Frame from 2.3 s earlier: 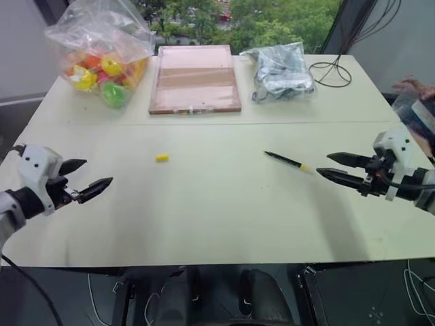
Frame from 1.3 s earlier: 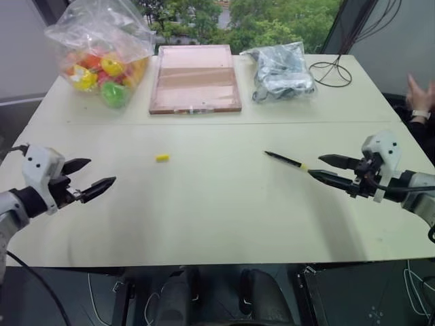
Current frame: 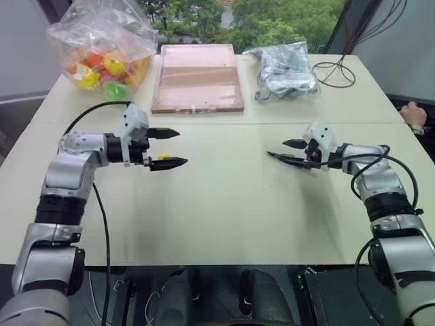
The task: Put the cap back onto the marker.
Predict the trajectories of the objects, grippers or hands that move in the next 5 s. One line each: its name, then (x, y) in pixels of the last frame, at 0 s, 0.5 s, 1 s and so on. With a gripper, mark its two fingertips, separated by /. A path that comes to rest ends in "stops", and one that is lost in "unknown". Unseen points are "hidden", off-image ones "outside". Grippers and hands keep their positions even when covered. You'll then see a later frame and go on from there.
black marker with yellow end: (289, 161) (289, 161) (288, 161) (283, 159) (274, 158) (266, 157) (269, 156) (271, 155) (274, 151) (279, 144) (275, 143)
yellow marker cap: (162, 158) (162, 158) (162, 158) (162, 158) (162, 158) (162, 158) (162, 158) (162, 158) (173, 150) (194, 130) (210, 130)
left gripper: (180, 134)/(188, 160) (177, 137)/(187, 163) (175, 138)/(186, 163) (163, 137)/(175, 161) (160, 140)/(172, 161) (156, 144)/(169, 162) (158, 150)/(167, 164) (160, 154)/(165, 163) (170, 149)/(172, 154) (192, 128)/(194, 134) (207, 128)/(209, 134)
right gripper: (282, 143)/(275, 156) (278, 148)/(271, 160) (274, 152)/(269, 160) (268, 153)/(266, 157) (258, 152)/(256, 157) (248, 151)/(247, 157) (251, 151)/(250, 157) (253, 150)/(252, 155) (256, 147)/(255, 152) (261, 139)/(260, 145) (257, 137)/(256, 143)

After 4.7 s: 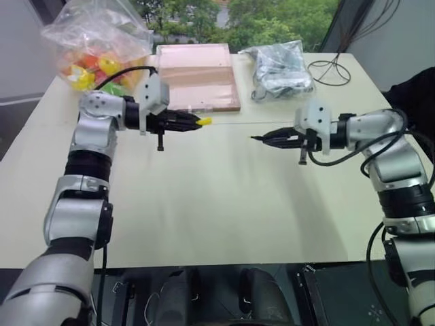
black marker with yellow end: (281, 141) (273, 143) (266, 143) (262, 143) (262, 143) (262, 143) (259, 145) (261, 147) (258, 147) stops
yellow marker cap: (203, 122) (213, 133) (221, 139) (225, 143) (222, 142) (222, 141) (227, 142) (229, 144) (229, 145) stops
left gripper: (201, 120)/(203, 126) (210, 130)/(212, 137) (217, 136)/(219, 142) (222, 140)/(223, 147) (219, 139)/(220, 146) (220, 138)/(221, 144) (224, 140)/(225, 146) (227, 141)/(227, 147) stops
right gripper: (262, 137)/(262, 142) (254, 137)/(254, 144) (248, 138)/(248, 144) (245, 139)/(245, 145) (245, 139)/(245, 145) (245, 139)/(244, 145) (243, 140)/(243, 146) (244, 143)/(244, 148) (242, 143)/(241, 149) stops

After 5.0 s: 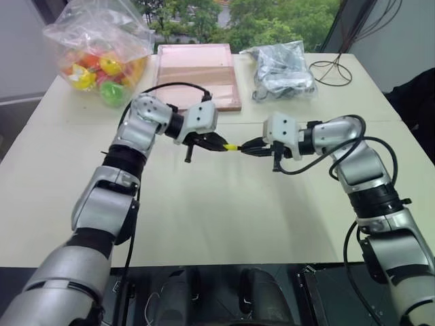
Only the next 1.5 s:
black marker with yellow end: (258, 149) (264, 161) (317, 141) (314, 158)
yellow marker cap: (230, 147) (237, 159) (303, 127) (304, 143)
left gripper: (228, 144)/(228, 150) (229, 123)/(227, 147) (188, 95)/(200, 113) (145, 121)/(165, 128)
right gripper: (241, 146)/(241, 151) (247, 158)/(247, 162) (313, 134)/(309, 137) (311, 150)/(306, 152)

